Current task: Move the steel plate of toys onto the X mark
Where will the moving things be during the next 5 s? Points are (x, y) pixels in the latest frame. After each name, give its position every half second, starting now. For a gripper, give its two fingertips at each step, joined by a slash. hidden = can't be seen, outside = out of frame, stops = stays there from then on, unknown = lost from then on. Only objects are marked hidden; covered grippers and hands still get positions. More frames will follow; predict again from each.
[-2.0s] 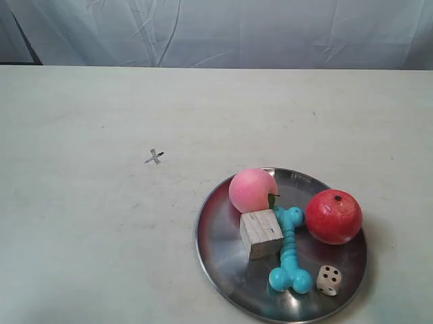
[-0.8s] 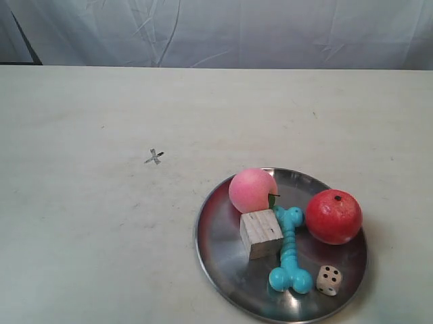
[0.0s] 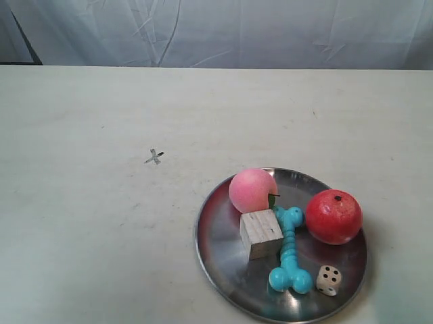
robot's left gripper: outside (109, 170)/(110, 169) (141, 178)/(142, 178) (150, 206)/(162, 193) (167, 205)/(186, 201) (188, 215)/(207, 208) (189, 216)/(208, 209) (201, 226)/(220, 219) (203, 227)/(221, 221) (208, 223)/(210, 223) (211, 224)/(212, 224)
robot's right gripper: outside (402, 227)/(402, 227) (381, 256)/(381, 256) (368, 237)/(400, 249) (368, 254)/(400, 268) (367, 257)/(397, 273) (373, 263)/(385, 270) (372, 262)/(383, 270) (362, 259)/(363, 259) (361, 261)/(361, 261) (359, 258)/(359, 259)

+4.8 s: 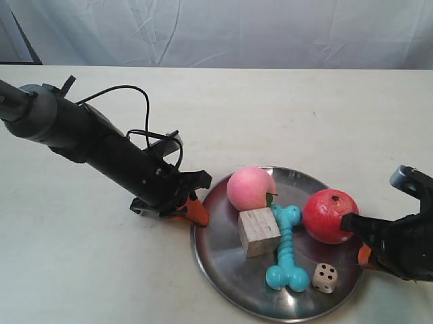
round steel plate of toys: (279, 244) (272, 239) (269, 237) (267, 236) (267, 236) (262, 228) (258, 202) (234, 172) (196, 149) (156, 158) (147, 166)
robot's left gripper: (209, 223)/(211, 222) (205, 213)/(206, 213) (200, 214)/(201, 214) (199, 212)/(200, 212) (199, 213)/(200, 212) (198, 212)/(200, 212) (193, 197)/(195, 196) (170, 174)/(174, 173) (138, 153)/(142, 152) (89, 165)/(95, 163) (85, 172)/(93, 171)
robot's right gripper: (360, 261)/(360, 261) (353, 241)/(353, 241) (350, 261)/(372, 274) (341, 266)/(354, 276) (343, 266)/(347, 269) (335, 251)/(338, 253) (329, 218)/(331, 219) (301, 186)/(303, 187) (266, 151)/(267, 152) (213, 158)/(215, 159) (209, 169)/(211, 170)

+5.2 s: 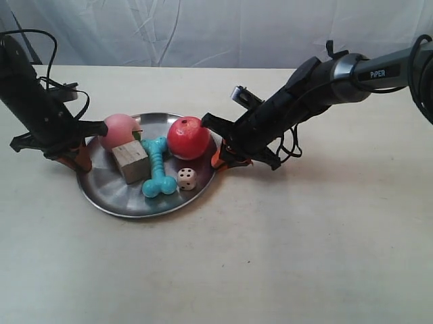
robot's left gripper: (85, 171)/(93, 170) (84, 170)/(98, 167) (74, 154)/(88, 151) (71, 146)/(85, 142) (73, 108)/(74, 108) (11, 22)/(11, 22) outside outside outside outside outside
robot's right gripper: (208, 168)/(212, 170) (197, 162)/(214, 172) (201, 157)/(219, 165) (219, 170)/(239, 175) (247, 146)/(251, 146) (324, 70)/(324, 70) (395, 65)/(396, 65) (408, 58)/(408, 58) outside outside outside

